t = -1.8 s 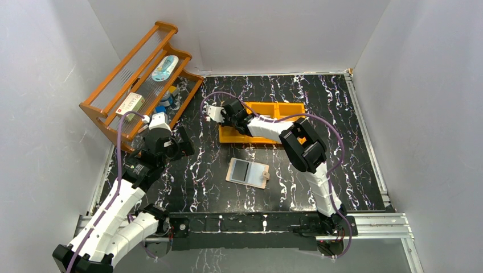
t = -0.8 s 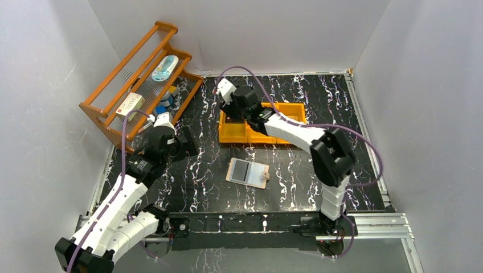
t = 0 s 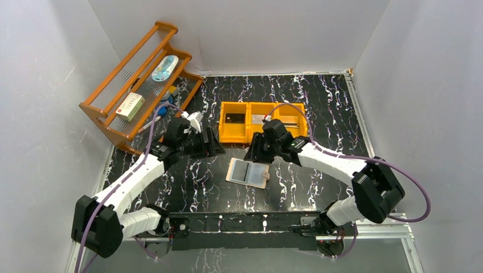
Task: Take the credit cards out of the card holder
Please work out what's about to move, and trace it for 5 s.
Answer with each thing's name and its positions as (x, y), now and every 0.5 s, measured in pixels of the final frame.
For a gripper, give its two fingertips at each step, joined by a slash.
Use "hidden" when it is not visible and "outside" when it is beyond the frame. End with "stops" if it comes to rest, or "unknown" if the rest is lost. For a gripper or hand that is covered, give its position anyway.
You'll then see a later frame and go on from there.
robot's left gripper: (213, 153)/(226, 151) (225, 161)/(232, 160) (233, 169)/(239, 168) (236, 174)/(239, 173) (237, 177)/(239, 177) (233, 171)/(237, 170) (235, 175)/(236, 175) (235, 175)/(236, 175) (234, 175)/(237, 175) (237, 167)/(243, 166) (241, 174)/(245, 174)
robot's right gripper: (244, 158)/(253, 160) (245, 171)/(250, 173) (247, 168)/(251, 171) (245, 169)/(248, 171) (244, 169)/(247, 171) (245, 169)/(248, 171) (244, 170)/(246, 171) (246, 170)/(246, 170) (252, 169)/(252, 169) stops

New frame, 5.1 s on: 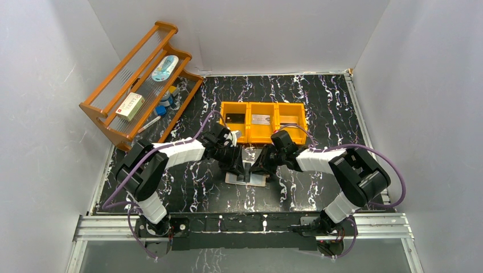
black credit card: (244, 172) (242, 172) (242, 172) (244, 171) (247, 170) (250, 165) (247, 158) (243, 153) (241, 150) stops
robot's left gripper: (241, 174)/(245, 174) (239, 174)/(244, 173) (237, 170)/(242, 170) (239, 174)/(242, 174) (238, 173)/(243, 173) (235, 169)/(243, 169) (232, 158)/(239, 155) (239, 152)/(242, 150) (240, 152)/(241, 152) (240, 153)/(240, 153) (239, 149)/(239, 149)
robot's right gripper: (250, 169)/(253, 171) (248, 170)/(250, 172) (248, 170)/(250, 171) (249, 170)/(249, 170) (253, 167)/(253, 167) (255, 162)/(255, 162) (251, 155)/(251, 155) (246, 149)/(246, 149) (247, 147)/(247, 147) (248, 150)/(248, 150) (248, 149)/(250, 152)

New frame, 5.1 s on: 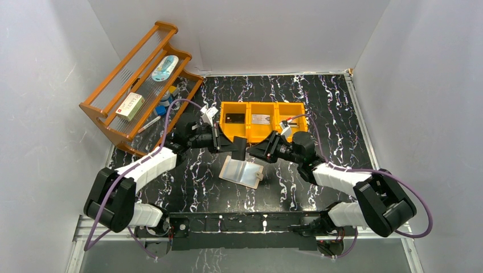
black credit card: (239, 149) (229, 129) (228, 118) (231, 117) stops
robot's left gripper: (238, 148)/(238, 148) (230, 127)/(230, 127) (228, 116)/(228, 116) (232, 115)/(232, 115) (232, 111)/(232, 111) (233, 113)/(233, 114) (233, 112)/(234, 119) (227, 95)/(237, 110) (235, 102)/(237, 103) (234, 121)/(235, 122) (231, 123)/(233, 123)
robot's right gripper: (248, 149)/(250, 152) (253, 148)/(260, 153) (256, 148)/(264, 154) (257, 149)/(266, 154) (258, 148)/(267, 154) (259, 148)/(267, 154) (258, 150)/(267, 156) stops

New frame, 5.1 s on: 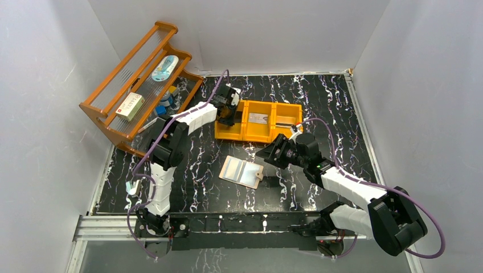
black credit card: (232, 117) (231, 115) (231, 116) (230, 116) (230, 115) (232, 115) (238, 115) (239, 117) (237, 121) (234, 129) (234, 128)
orange three-compartment bin: (259, 121) (257, 121) (256, 121) (256, 121) (256, 121) (257, 121) (262, 124) (262, 126) (262, 129) (261, 134) (260, 133)
robot's left gripper: (231, 123)/(233, 123) (229, 118)/(232, 119) (229, 116)/(235, 118) (227, 114)/(237, 117) (228, 117)/(238, 119) (227, 124)/(236, 125) (232, 122)/(241, 124) (235, 126)/(243, 128) (234, 136)/(241, 137) (232, 141)/(238, 141) (232, 137)/(237, 137)
robot's right gripper: (257, 153)/(265, 158) (257, 153)/(265, 158) (258, 153)/(266, 159) (266, 134)/(279, 140) (263, 130)/(279, 134) (268, 130)/(282, 132) (271, 137)/(283, 137) (273, 137)/(286, 138) (269, 139)/(283, 140) stops

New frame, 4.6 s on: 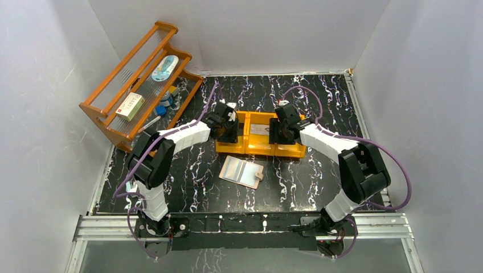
robot's left gripper: (232, 140)/(238, 140) (232, 137)/(237, 137) (233, 129)/(239, 130) (236, 125)/(242, 127) (234, 119)/(242, 121) (221, 117)/(233, 119) (212, 153)/(223, 153) (217, 161)/(226, 160) (224, 173)/(232, 171) (230, 179)/(233, 179) (215, 173)/(222, 172)
robot's right gripper: (270, 141)/(283, 141) (271, 141)/(282, 141) (271, 141)/(280, 141) (272, 141)/(280, 141) (272, 140)/(280, 139) (272, 133)/(287, 131) (247, 159)/(259, 158) (239, 170)/(247, 169) (249, 171)/(256, 170) (247, 169)/(255, 169) (234, 167)/(248, 165)

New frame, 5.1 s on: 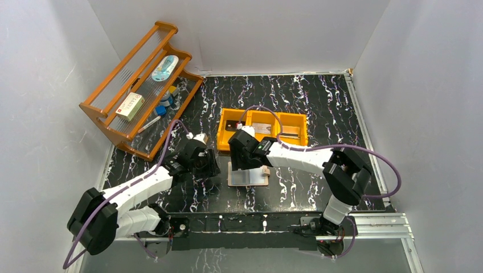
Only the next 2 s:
robot's left gripper: (214, 172)/(221, 171) (210, 169)/(218, 167) (211, 169)/(219, 168) (226, 167)/(233, 166) (237, 173)/(243, 172)
robot's right gripper: (234, 167)/(248, 165) (235, 170)/(247, 168) (242, 169)/(244, 169) (245, 171)/(246, 171) (246, 170)/(247, 171)

